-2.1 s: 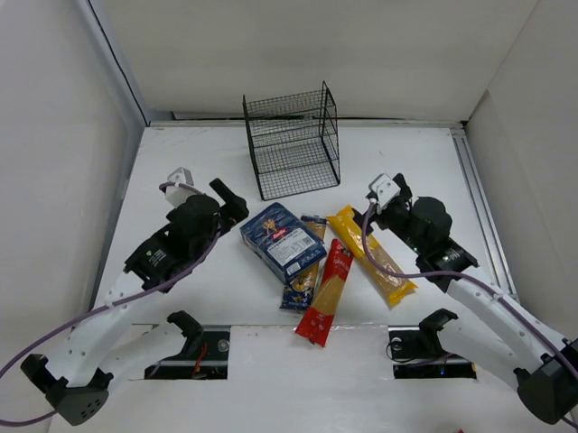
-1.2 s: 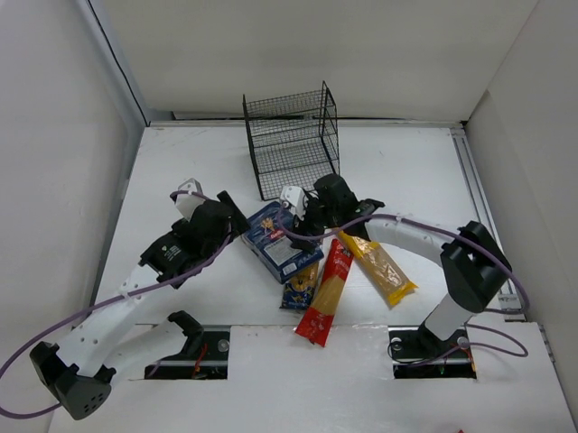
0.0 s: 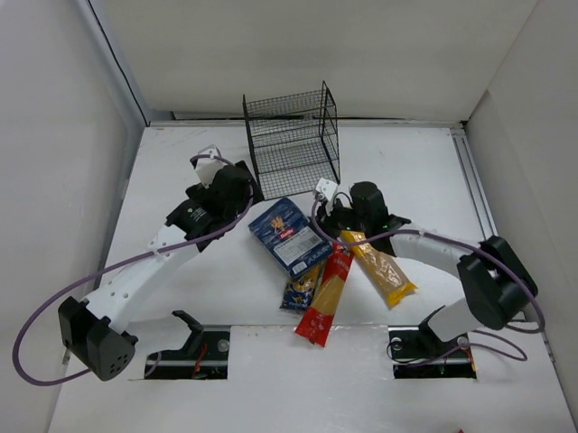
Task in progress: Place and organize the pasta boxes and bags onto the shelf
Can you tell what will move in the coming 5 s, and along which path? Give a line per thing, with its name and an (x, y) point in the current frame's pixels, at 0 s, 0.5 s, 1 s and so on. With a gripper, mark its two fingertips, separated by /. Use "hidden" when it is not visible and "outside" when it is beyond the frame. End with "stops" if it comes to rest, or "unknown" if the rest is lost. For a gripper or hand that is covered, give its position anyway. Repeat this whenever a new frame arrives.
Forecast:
large blue Barilla pasta pack: (291, 238) (304, 230) (314, 224) (305, 223) (296, 219) (309, 191) (308, 94) (301, 54) (292, 59) (285, 90) (300, 95)
black wire shelf: (293, 143) (293, 143) (293, 143) (293, 143) (293, 143) (293, 143) (293, 143) (293, 143) (293, 143) (299, 142) (307, 146)
robot's left gripper: (220, 204)/(253, 189) (233, 189)/(266, 177) (240, 186)/(272, 176) (241, 187)/(273, 178) (233, 198)/(265, 187) (219, 194)/(250, 182) (219, 184)/(251, 173) (221, 178)/(253, 171) (217, 175)/(248, 166) (211, 174)/(241, 164) (214, 169)/(244, 160)
robot's right gripper: (308, 223)/(308, 223) (333, 172)/(333, 172) (322, 204)/(336, 182) (309, 212)/(324, 195) (294, 209)/(294, 208) (316, 176)/(318, 173) (319, 71)/(321, 67) (298, 48)/(299, 45) (286, 64)/(286, 62) (276, 106)/(275, 104) (297, 113)/(295, 105)

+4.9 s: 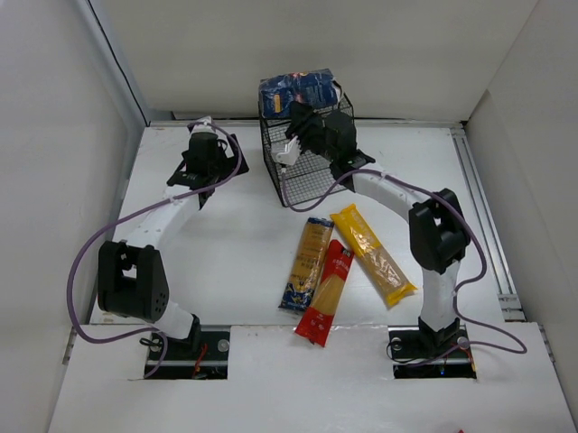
yellow spaghetti bag: (371, 254) (371, 254) (371, 254) (371, 254) (371, 254) (371, 254) (371, 254) (371, 254) (371, 254) (366, 245) (374, 227)
robot's left gripper: (213, 171)/(243, 162) (217, 154)/(247, 145) (229, 141)/(260, 134) (230, 142)/(260, 136) (231, 144)/(261, 137) (229, 149)/(259, 142) (233, 167)/(265, 162) (256, 221)/(287, 220) (250, 221)/(282, 218) (248, 208)/(280, 204) (251, 195)/(283, 189)
robot's right gripper: (295, 110)/(293, 103) (308, 125)/(306, 99) (317, 113)/(319, 90) (317, 116)/(318, 92) (317, 117)/(319, 88) (329, 119)/(338, 87) (366, 130)/(391, 103) (377, 268)/(400, 251) (374, 280)/(397, 266) (374, 261)/(380, 257) (377, 220)/(380, 218)

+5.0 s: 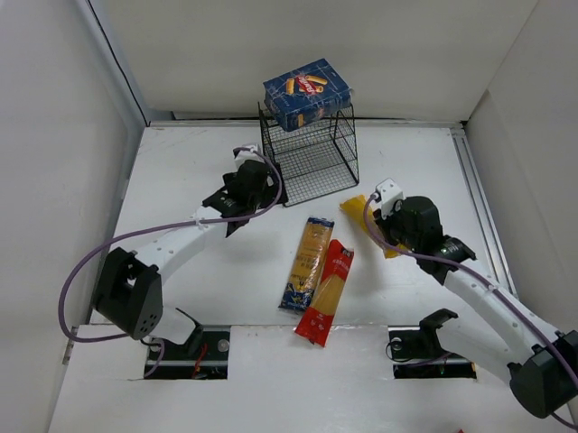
yellow spaghetti bag: (374, 226) (366, 236) (366, 235) (365, 230) (361, 205) (359, 205) (352, 201) (335, 181) stops
robot's left gripper: (251, 196)/(283, 190) (259, 184)/(290, 179) (258, 183)/(289, 177) (253, 182)/(285, 176) (252, 180)/(283, 174) (253, 179)/(284, 174) (253, 180)/(285, 175) (248, 188)/(280, 183) (243, 197)/(275, 191) (243, 217)/(275, 209) (240, 217)/(272, 209)
robot's right gripper: (377, 223)/(381, 220) (356, 210)/(380, 193) (353, 255)/(377, 241) (367, 241)/(374, 237) (363, 209)/(371, 205) (361, 211)/(368, 207) (352, 208)/(359, 204) (335, 185)/(342, 180) (330, 185)/(359, 174) (315, 288)/(342, 275) (318, 308)/(347, 300)

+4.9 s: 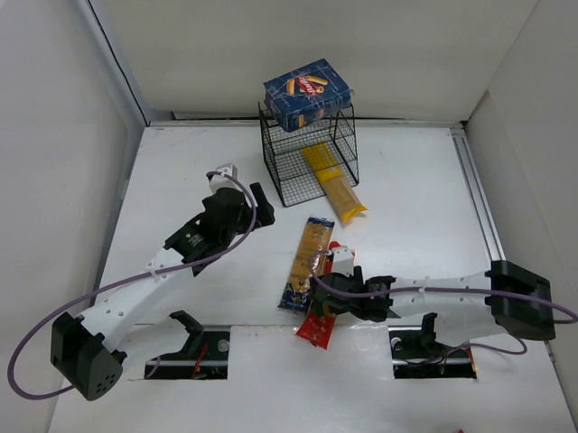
red spaghetti bag: (328, 294) (344, 299) (341, 296) (345, 270) (361, 235) (347, 223) (330, 214) (315, 199) (308, 191) (300, 186) (301, 187)
robot's left gripper: (240, 216)/(272, 208) (239, 218)/(271, 211) (240, 219)/(272, 211) (241, 215)/(273, 207) (253, 194)/(285, 188) (262, 183)/(286, 179) (272, 175)/(289, 173) (274, 177)/(285, 175) (275, 180)/(286, 179) (265, 184)/(286, 182) (273, 200)/(304, 200)
robot's right gripper: (315, 305)/(344, 297) (335, 308)/(360, 304) (330, 307)/(355, 302) (349, 281)/(358, 277) (364, 232)/(373, 228) (342, 224)/(348, 218) (329, 215)/(336, 210) (317, 200)/(324, 195) (305, 192)/(312, 188) (290, 186)/(309, 177) (321, 189)/(350, 179)

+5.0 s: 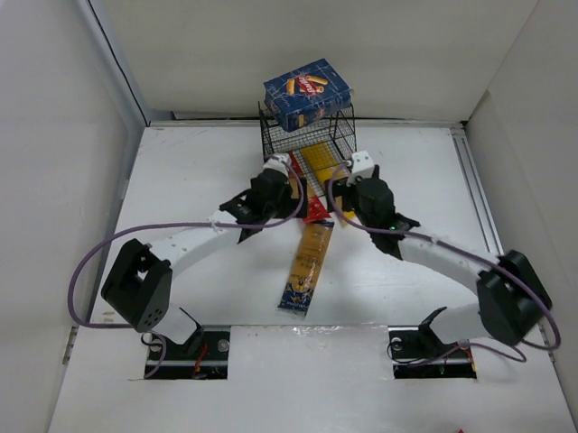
blue-ended spaghetti bag: (306, 265) (307, 266) (312, 262) (314, 260) (315, 247) (321, 216) (318, 196) (305, 181) (296, 170) stops
robot's left gripper: (277, 204)/(308, 206) (289, 271)/(319, 282) (308, 267)/(315, 269) (310, 283)/(317, 286) (310, 249)/(318, 251) (312, 196)/(320, 196) (315, 202)/(322, 203) (301, 183)/(308, 182) (291, 173)/(298, 171) (284, 170)/(299, 164) (277, 167)/(307, 156)
robot's right gripper: (327, 189)/(357, 180) (378, 212)/(411, 205) (381, 225)/(412, 215) (380, 229)/(411, 218) (387, 225)/(420, 214) (392, 222)/(425, 211) stops

